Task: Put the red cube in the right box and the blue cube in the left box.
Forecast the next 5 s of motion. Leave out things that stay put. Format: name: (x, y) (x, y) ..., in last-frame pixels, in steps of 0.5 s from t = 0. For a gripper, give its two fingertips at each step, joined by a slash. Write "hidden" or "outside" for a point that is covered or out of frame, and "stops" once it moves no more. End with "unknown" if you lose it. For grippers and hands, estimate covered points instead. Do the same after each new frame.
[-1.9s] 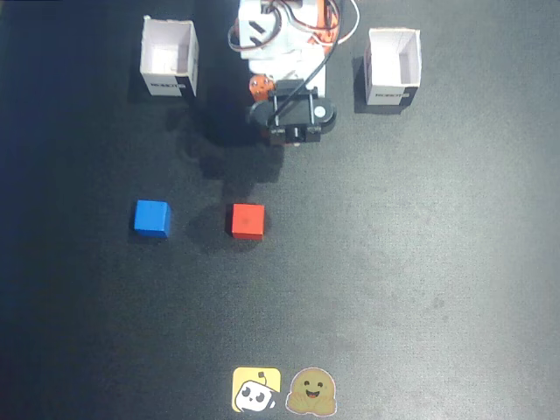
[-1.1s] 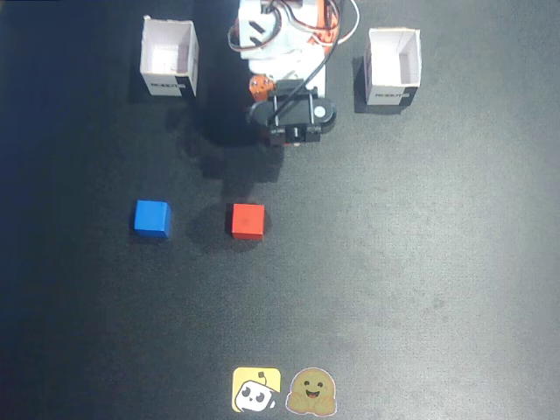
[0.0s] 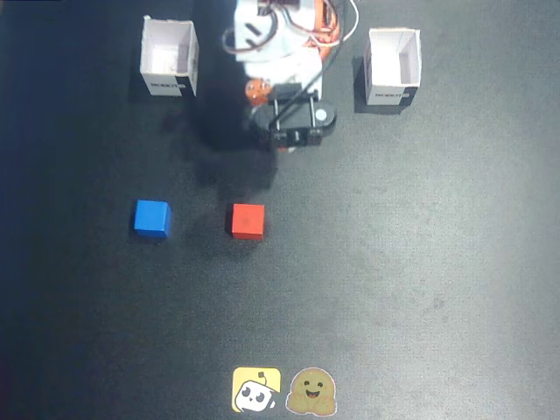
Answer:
red cube: (248, 221) (248, 221) (248, 221) (248, 221) (248, 221) (248, 221) (248, 221) (239, 215) (211, 183) (174, 130) (137, 77)
orange and white gripper: (282, 151)/(291, 151) (269, 178)/(278, 178) (238, 215)/(274, 208) (221, 229)/(274, 223) (222, 232)/(271, 226) (224, 235)/(267, 228) (227, 238)/(264, 228) (222, 229)/(255, 222) (194, 193)/(227, 192) (160, 133)/(187, 145) (125, 72)/(147, 98)

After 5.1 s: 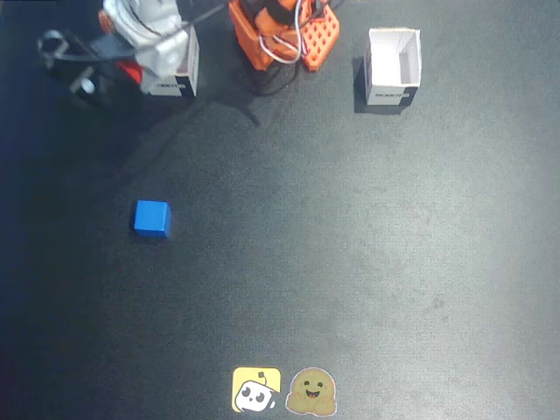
red cube: (135, 66) (147, 37) (161, 41) (163, 57) hidden (163, 57) (163, 57) (163, 57) hidden hidden (163, 57)
orange and white gripper: (123, 61)/(146, 89) (136, 33)/(147, 59) (145, 34)/(156, 58) (143, 59)/(152, 73) (174, 116)/(187, 122) (223, 135)/(232, 138) (227, 144)/(237, 147) (191, 170)/(205, 172) (138, 200)/(170, 201) (114, 212)/(172, 213) (114, 222)/(175, 220)

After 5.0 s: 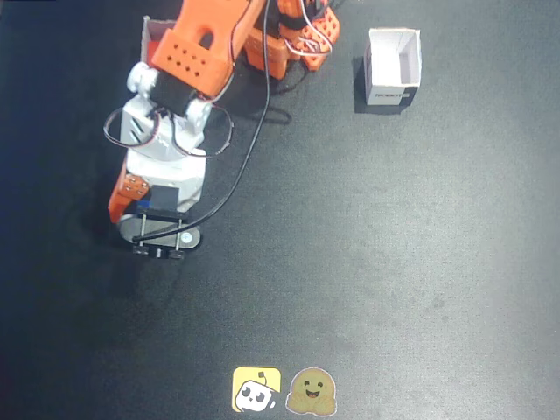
blue cube: (152, 219) (154, 219) (155, 219) hidden hidden hidden (309, 157) (354, 123) (392, 89) (401, 57) (409, 40)
orange and white gripper: (114, 222)/(175, 220) (122, 225)/(174, 223) (130, 229)/(173, 226) (141, 216)/(178, 216) (162, 201)/(196, 201) (226, 190)/(261, 184) (290, 179)/(326, 166) (336, 147)/(372, 130) (376, 115)/(409, 93) (391, 83)/(417, 55) (401, 67)/(425, 35)

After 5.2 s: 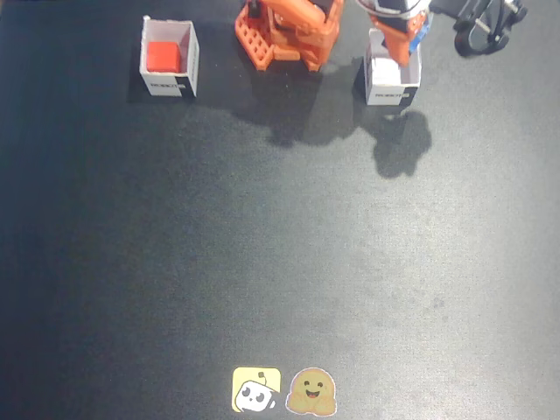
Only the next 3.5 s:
blue cube: (412, 37) (390, 62) stops
orange and white gripper: (403, 65)/(428, 31) (403, 70)/(430, 29) (412, 45)/(423, 31) (426, 48)/(435, 39) (393, 102)/(403, 95) (351, 129)/(361, 125) (307, 129)/(316, 127) (291, 138)/(301, 138)

